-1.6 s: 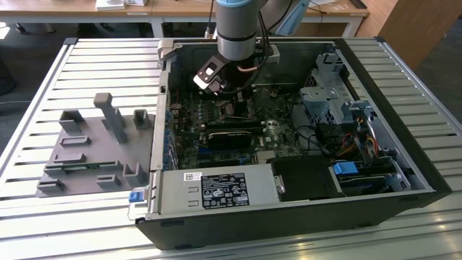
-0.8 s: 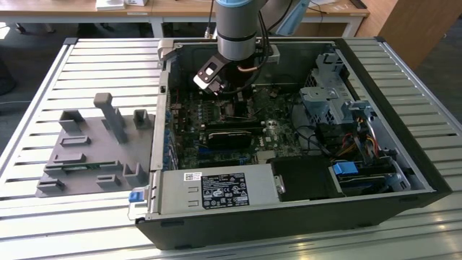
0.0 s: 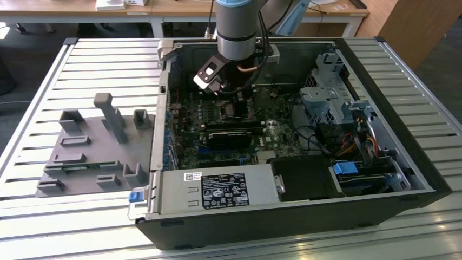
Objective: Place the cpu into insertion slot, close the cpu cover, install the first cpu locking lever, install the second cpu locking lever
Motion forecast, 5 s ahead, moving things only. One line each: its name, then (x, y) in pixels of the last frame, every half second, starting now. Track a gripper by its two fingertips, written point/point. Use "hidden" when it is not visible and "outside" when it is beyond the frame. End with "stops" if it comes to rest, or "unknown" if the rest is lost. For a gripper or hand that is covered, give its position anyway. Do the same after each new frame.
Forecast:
gripper: (236, 127)/(234, 110) (236, 126)/(234, 110) (236, 126)/(233, 109) (236, 126)/(233, 109) (236, 125)/(233, 109) (236, 124)/(233, 107) (236, 122)/(234, 109) (236, 121)/(235, 113) (235, 117)/(235, 117) stops

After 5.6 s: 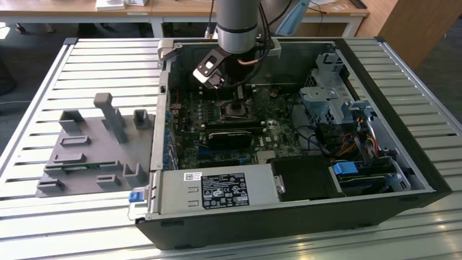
gripper: (236, 116)/(235, 116) (236, 116)/(236, 116) (236, 115)/(236, 115) (236, 115)/(236, 114) (236, 114)/(236, 113) (236, 111)/(236, 111) (236, 111)/(236, 111) (237, 114)/(236, 114) (235, 113)/(235, 113) (235, 109)/(235, 109) (235, 105)/(235, 105)

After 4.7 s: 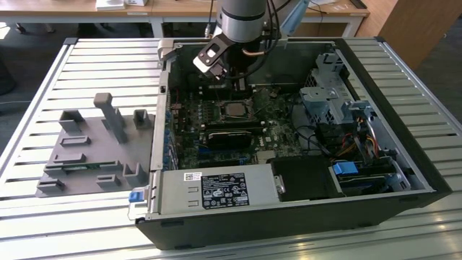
gripper: (235, 107)/(235, 107) (235, 104)/(235, 103) (235, 103)/(235, 103) (237, 103)/(237, 103) (239, 102)/(239, 102) (239, 101)/(239, 101) (239, 100)/(239, 100) (239, 98)/(239, 98) (242, 97)/(242, 97) (246, 97)/(246, 97) (249, 98)/(249, 97)

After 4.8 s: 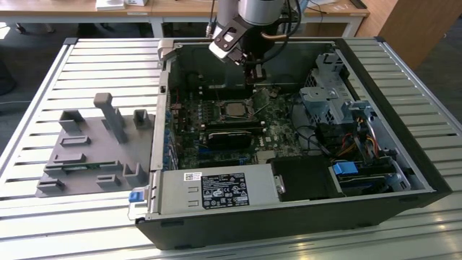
gripper: (248, 97)/(248, 97) (250, 99)/(250, 98) (253, 100)/(253, 99) (257, 100)/(257, 100) (261, 101)/(261, 100) (262, 102)/(262, 101) (263, 103)/(263, 102) (266, 103)/(266, 102) (267, 102)/(267, 102) (269, 101)/(269, 101) (271, 101)/(271, 101)

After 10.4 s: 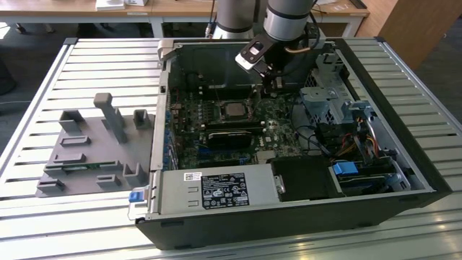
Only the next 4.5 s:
metal CPU socket cover: (256, 98) (254, 98) (253, 97) (252, 97) (251, 97) (249, 98) (248, 98) (247, 98) (235, 108) (235, 109)
gripper: (265, 105)/(265, 105) (264, 106)/(264, 105) (263, 106)/(263, 105) (262, 106)/(262, 106) (260, 106)/(260, 106) (259, 106)/(259, 106) (258, 106)/(258, 106) (256, 106)/(256, 106) (255, 107)/(255, 106) (252, 107)/(252, 107)

